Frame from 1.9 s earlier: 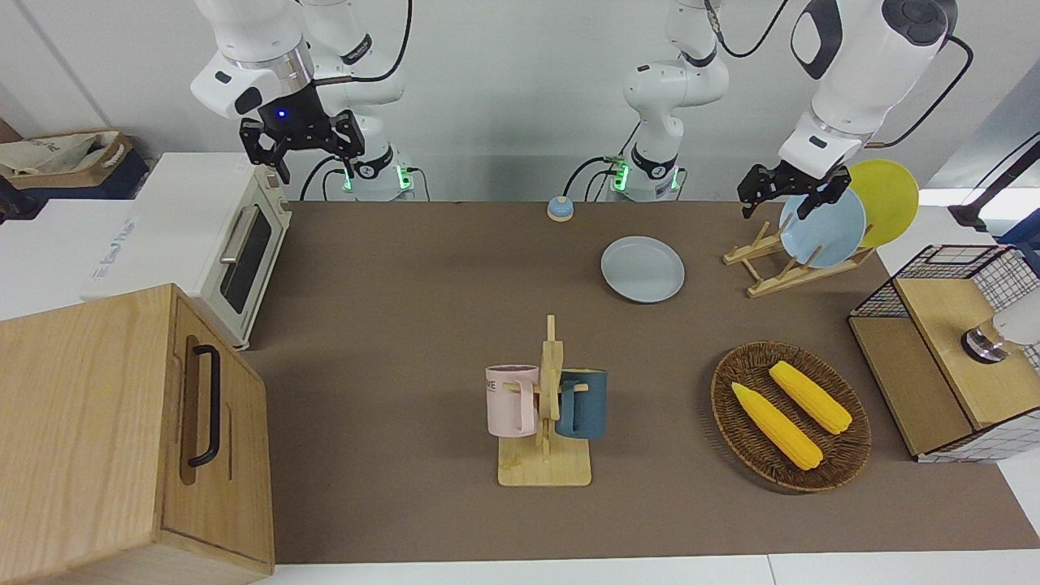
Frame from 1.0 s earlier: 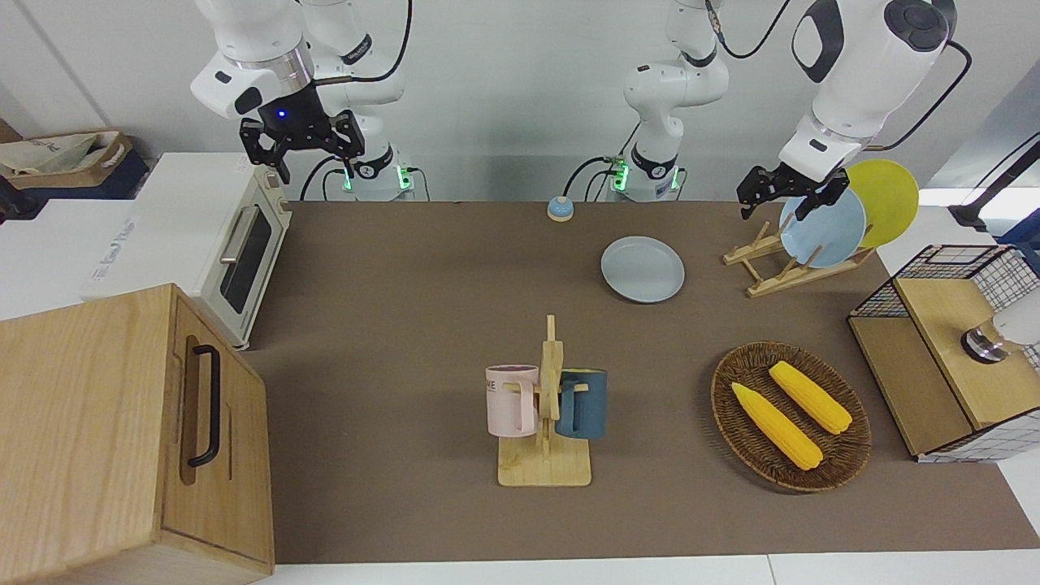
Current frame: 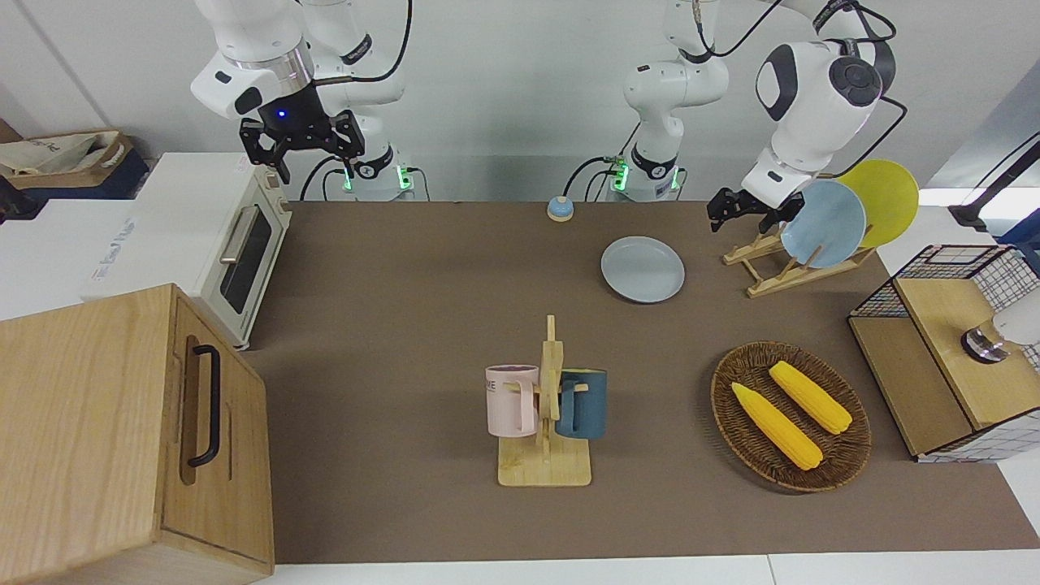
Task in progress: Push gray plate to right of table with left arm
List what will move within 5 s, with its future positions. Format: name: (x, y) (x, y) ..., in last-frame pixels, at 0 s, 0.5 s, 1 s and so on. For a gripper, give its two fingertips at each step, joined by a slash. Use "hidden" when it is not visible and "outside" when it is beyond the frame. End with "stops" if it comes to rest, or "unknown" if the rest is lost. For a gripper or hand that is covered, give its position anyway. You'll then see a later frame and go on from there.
gray plate: (642, 268) (642, 268) (642, 268) (642, 268) (642, 268) (642, 268) (642, 268) (645, 268) (639, 265) (627, 265) (605, 263)
robot's left gripper: (715, 228)/(759, 229) (699, 232)/(741, 232) (685, 238)/(725, 239) (677, 245)/(715, 246) (671, 251)/(708, 251) (665, 260)/(702, 259) (665, 262)/(700, 262) (676, 266)/(686, 266) (675, 266)/(678, 266) (662, 265)/(664, 265) (639, 262)/(640, 262)

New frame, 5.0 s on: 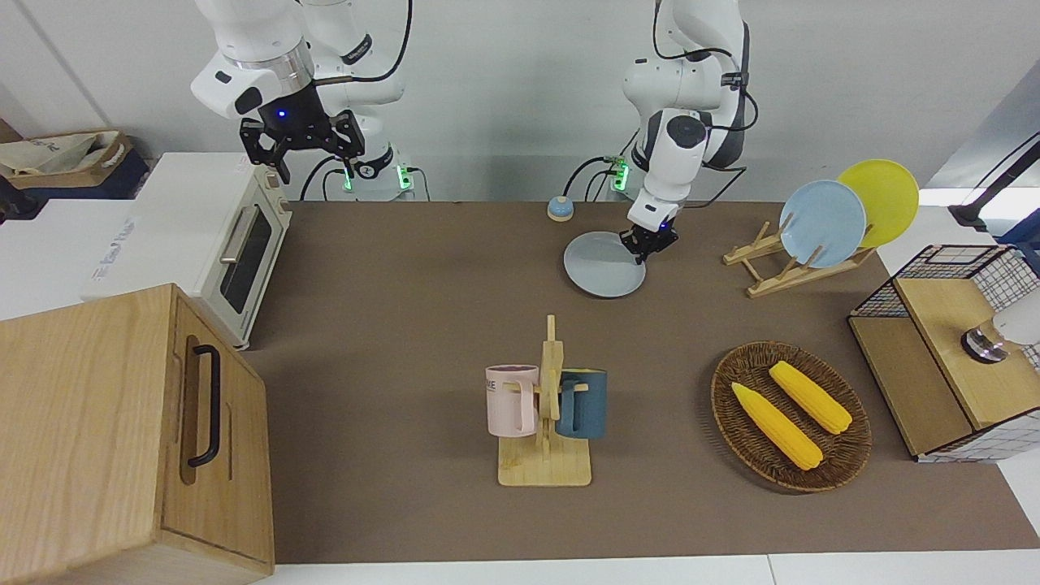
gray plate: (605, 263) (579, 263) (550, 264) (520, 265) (496, 263) (475, 265) (454, 267) (436, 270) (422, 270) stops
robot's left gripper: (639, 262)/(640, 262) (614, 260)/(615, 260) (583, 260)/(584, 259) (556, 258)/(557, 257) (529, 254)/(530, 254) (508, 256)/(509, 256) (487, 256)/(489, 255) (470, 259)/(471, 258) (456, 257)/(457, 256) (452, 258)/(460, 256) (439, 261)/(473, 250)

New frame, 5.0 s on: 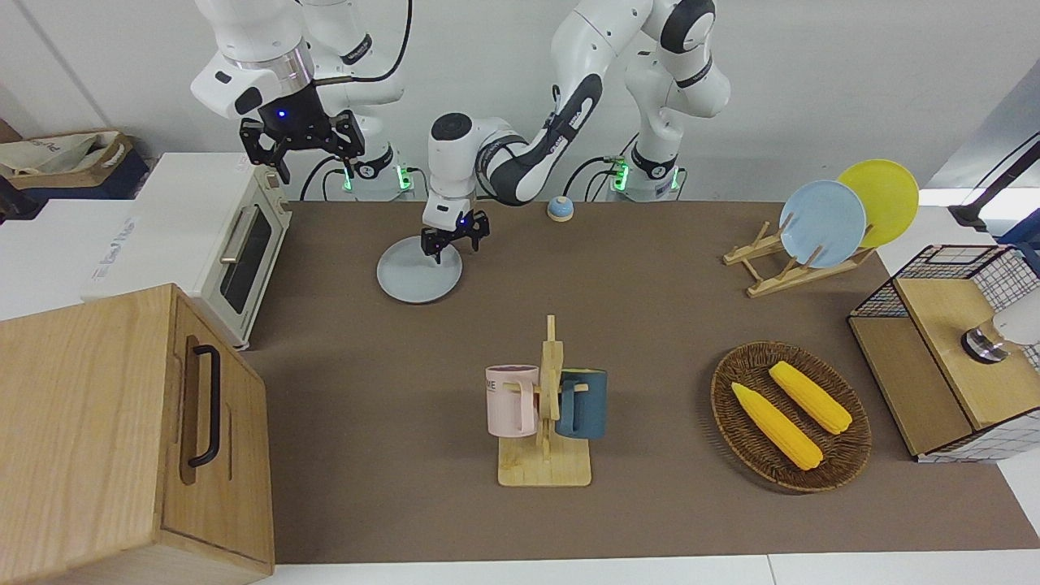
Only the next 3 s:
robot's left gripper: (439, 261)/(473, 250) (447, 260)/(483, 245) (487, 258)/(528, 244) (549, 245)/(596, 232) (631, 219)/(683, 213) (720, 214)/(774, 215) (761, 228)/(815, 231)

